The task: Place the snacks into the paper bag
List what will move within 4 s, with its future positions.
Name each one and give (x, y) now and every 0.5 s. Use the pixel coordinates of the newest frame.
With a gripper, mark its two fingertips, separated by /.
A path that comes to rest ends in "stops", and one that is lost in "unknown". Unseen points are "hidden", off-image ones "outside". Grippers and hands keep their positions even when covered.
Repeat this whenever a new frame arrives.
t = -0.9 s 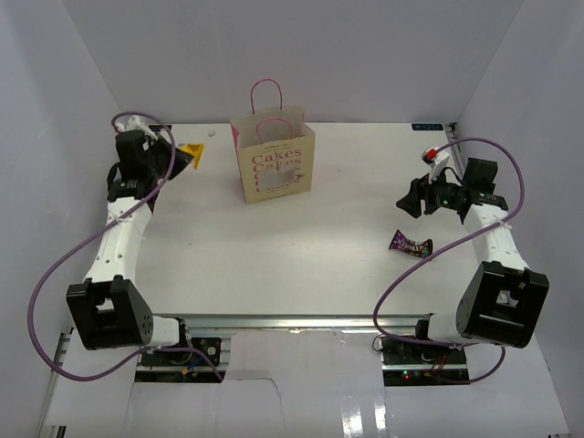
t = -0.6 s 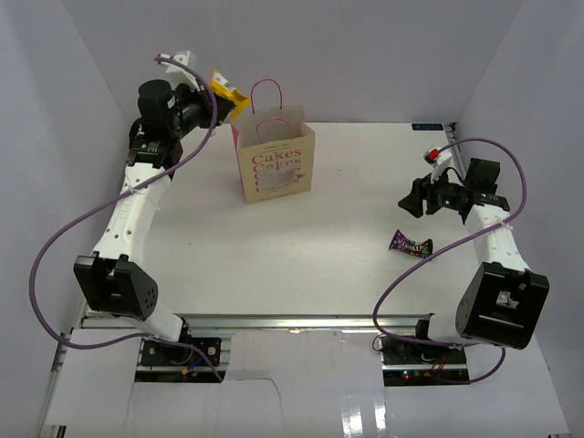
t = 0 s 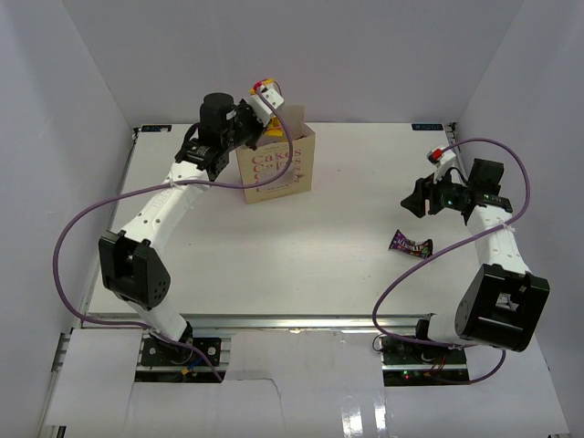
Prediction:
yellow snack packet: (268, 110) (268, 116) (268, 124) (267, 127) (267, 127) (267, 127) (267, 127) (265, 130) hidden
purple candy packet: (411, 245) (411, 245) (411, 245) (410, 244) (403, 225) (338, 107) (292, 96) (281, 130) (276, 141)
robot's left gripper: (269, 122)/(269, 122) (264, 127)/(269, 134) (253, 113)/(275, 135) (212, 153)/(245, 161) (200, 182)/(232, 182) (204, 192)/(235, 191) (201, 196)/(231, 194) (206, 197)/(235, 196) (214, 200)/(242, 198)
robot's right gripper: (402, 202)/(415, 193) (401, 204)/(414, 195) (400, 235)/(414, 221) (409, 261)/(417, 247) (406, 238)/(406, 238) (350, 101)/(350, 101) (281, 110)/(281, 110) (280, 120)/(290, 102) (371, 164)/(397, 147)

